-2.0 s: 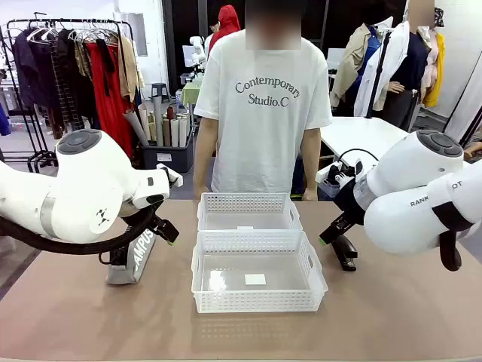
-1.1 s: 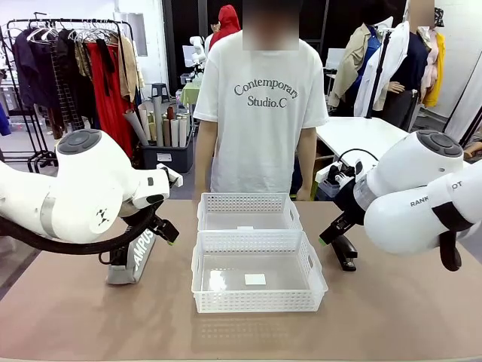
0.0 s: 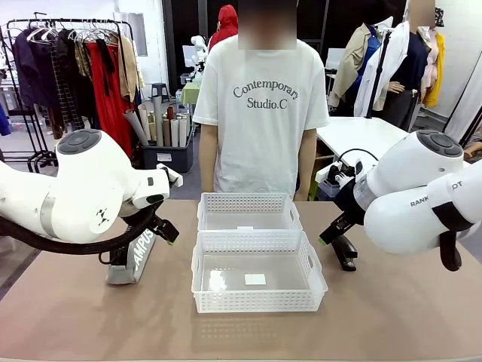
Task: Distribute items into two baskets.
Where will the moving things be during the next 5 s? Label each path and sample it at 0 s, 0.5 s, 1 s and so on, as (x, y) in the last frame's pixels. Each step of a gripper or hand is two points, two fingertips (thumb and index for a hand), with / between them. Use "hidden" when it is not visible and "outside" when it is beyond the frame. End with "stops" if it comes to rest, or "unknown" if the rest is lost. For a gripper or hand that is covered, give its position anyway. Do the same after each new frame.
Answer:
robot's left gripper: (172, 242)/(148, 227) (173, 242)/(148, 227) (178, 228)/(154, 213) (189, 208)/(166, 194) (189, 206)/(167, 193) (190, 206)/(168, 193) (191, 222)/(171, 208) (187, 213)/(172, 213) (189, 175)/(181, 196) (193, 166)/(186, 191) (190, 164)/(185, 191)
robot's right gripper: (343, 226)/(321, 241) (344, 225)/(322, 241) (343, 223)/(321, 236) (337, 215)/(315, 220) (335, 215)/(313, 217) (335, 215)/(313, 218) (327, 218)/(306, 215) (320, 214)/(300, 201) (310, 203)/(296, 177) (304, 188)/(292, 159) (301, 188)/(291, 157)

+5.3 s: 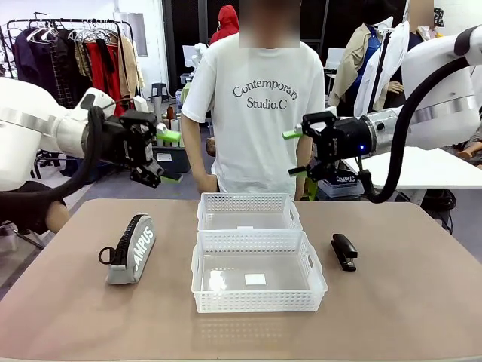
hand on the left: (216, 190)/(212, 200) (215, 193)/(211, 203) (214, 196)/(210, 205) outside (213, 200)/(208, 209) (202, 174)/(197, 180) (186, 164)/(176, 173) (174, 178)/(154, 194) stops
robot's left gripper: (179, 140)/(181, 177) (176, 107)/(176, 149) (173, 89)/(172, 130) (159, 70)/(161, 113) (157, 61)/(161, 104) (158, 60)/(161, 103) (158, 60)/(161, 103) (158, 60)/(161, 103) (158, 60)/(161, 103) (158, 60)/(161, 103) (161, 74)/(160, 116)
robot's right gripper: (288, 172)/(283, 136) (282, 144)/(282, 105) (291, 108)/(293, 65) (300, 100)/(302, 58) (317, 97)/(320, 55) (324, 94)/(328, 51) stops

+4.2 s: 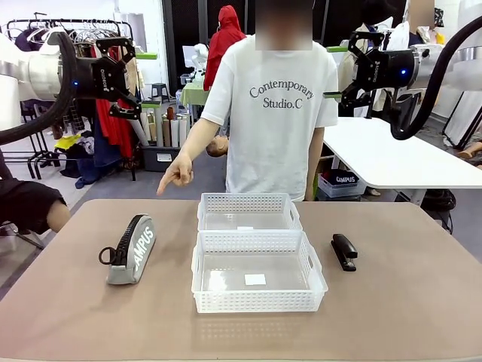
robot's left gripper: (158, 60)/(161, 103) (158, 60)/(161, 103) (161, 106)/(149, 143) (135, 171)/(107, 184) (145, 192)/(117, 198) (142, 192)/(113, 197) (146, 204)/(113, 203) (145, 230)/(113, 226) (144, 240)/(112, 238) (141, 238)/(124, 237) (134, 237)/(129, 236)

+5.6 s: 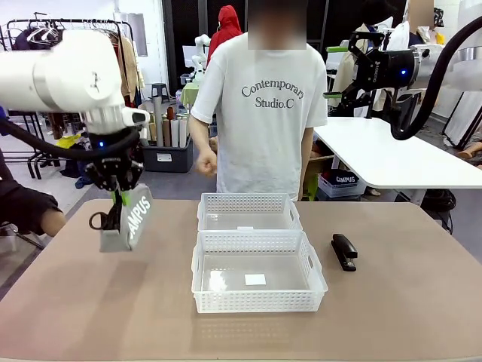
gray CAMPUS pencil case: (125, 219) (121, 174) (119, 148) (120, 145) (120, 146) (120, 146) (120, 146) (120, 146) (120, 146) (122, 140) (144, 128)
hand on the left: (213, 167)/(209, 170) (218, 197)/(213, 205) (221, 200)/(216, 209) (221, 200)/(216, 209) (222, 199)/(217, 208) (225, 196)/(221, 205) (239, 154)/(241, 162) (237, 191)/(234, 213) (236, 203)/(232, 228) stops
robot's left gripper: (125, 203)/(119, 202) (119, 155)/(112, 155) (117, 126)/(110, 126) (118, 126)/(111, 126) (118, 126)/(111, 126) (118, 126)/(111, 126) (118, 126)/(111, 126) (118, 126)/(111, 126) (118, 126)/(111, 126) (119, 125)/(112, 125) (140, 106)/(135, 105)

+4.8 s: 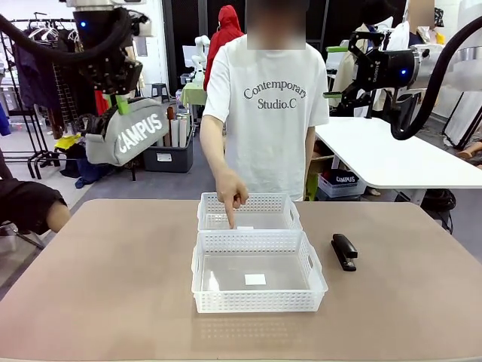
gray CAMPUS pencil case: (127, 133) (170, 121) (200, 130) (221, 141) (229, 159) (232, 173) stops
hand on the left: (236, 203)/(232, 228) (233, 204)/(228, 230) (231, 199)/(230, 218) (240, 178)/(233, 183) outside outside outside outside outside outside outside
hand on the right: outside outside (299, 195)/(307, 200) (284, 168)/(297, 170) (276, 156)/(297, 149) (280, 161)/(309, 149) (279, 153)/(314, 146) (280, 150)/(318, 148) (292, 149)/(310, 157) (287, 180)/(299, 201) (281, 203)/(290, 231)
robot's left gripper: (124, 113)/(118, 112) (167, 103)/(162, 101) (193, 110)/(190, 108) (214, 123)/(212, 120) (222, 143)/(221, 140) (225, 158)/(224, 155) stops

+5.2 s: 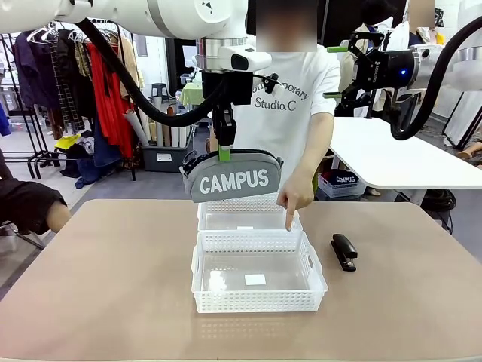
gray CAMPUS pencil case: (233, 176) (240, 184) (252, 198) (259, 228) (257, 253) (256, 263) (256, 269) stops
hand on the right: (279, 203)/(288, 230) (280, 200)/(287, 227) (279, 199)/(283, 227) (273, 203)/(281, 228) (274, 206)/(280, 231) (274, 208)/(280, 235) (277, 199)/(282, 221) (289, 182)/(296, 191) (298, 192)/(304, 198) outside outside
robot's left gripper: (225, 159)/(224, 156) (225, 160)/(224, 157) (245, 182)/(244, 179) (251, 214)/(251, 210) (249, 237)/(249, 233) (249, 249)/(249, 244) (250, 254)/(250, 250) (250, 257)/(249, 247) (250, 257)/(247, 235) (249, 254)/(245, 230) (250, 253)/(246, 229)

